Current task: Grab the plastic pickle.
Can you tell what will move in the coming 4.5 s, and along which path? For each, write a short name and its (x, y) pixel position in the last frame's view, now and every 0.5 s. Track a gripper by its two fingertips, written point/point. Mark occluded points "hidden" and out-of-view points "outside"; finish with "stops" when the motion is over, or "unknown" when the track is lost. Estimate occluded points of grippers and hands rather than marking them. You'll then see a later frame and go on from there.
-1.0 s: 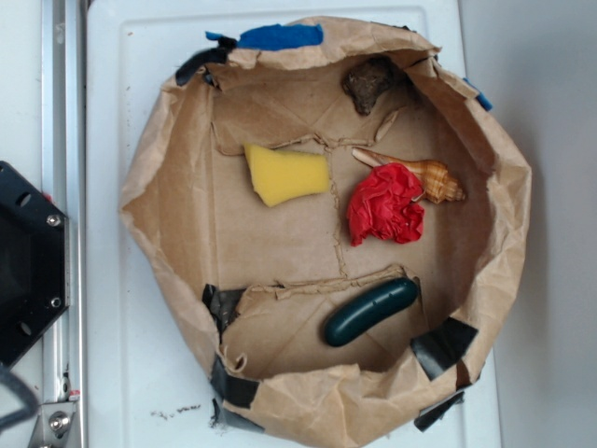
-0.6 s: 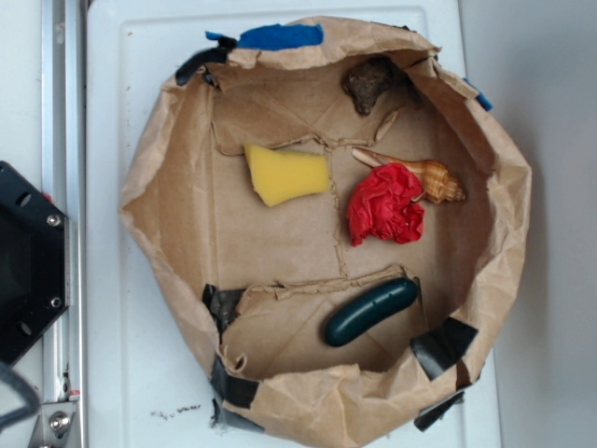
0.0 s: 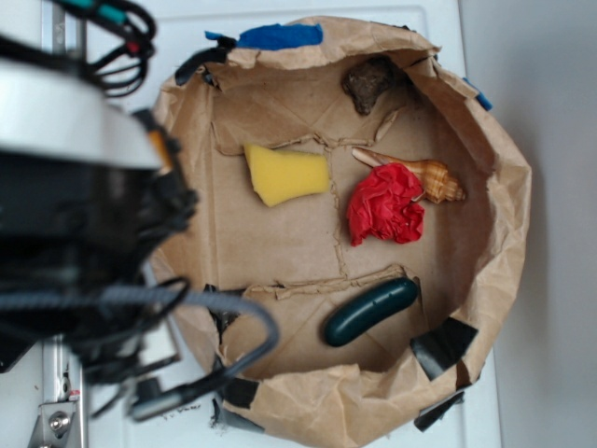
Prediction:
dark green plastic pickle: (370, 310) (370, 310) (370, 310) (370, 310) (370, 310) (370, 310) hidden hidden hidden (332, 184)
yellow and green sponge: (285, 174) (285, 174) (285, 174) (285, 174) hidden hidden (285, 174) (279, 158) (271, 133) (264, 113)
black robot gripper: (126, 317)/(103, 238) (247, 278)/(214, 201) (277, 267)/(243, 190) (292, 265)/(259, 189) (369, 255)/(343, 184) (376, 285)/(353, 220) (377, 323)/(355, 264) (366, 305)/(353, 252) (349, 251)/(347, 201) (335, 207)/(342, 161)

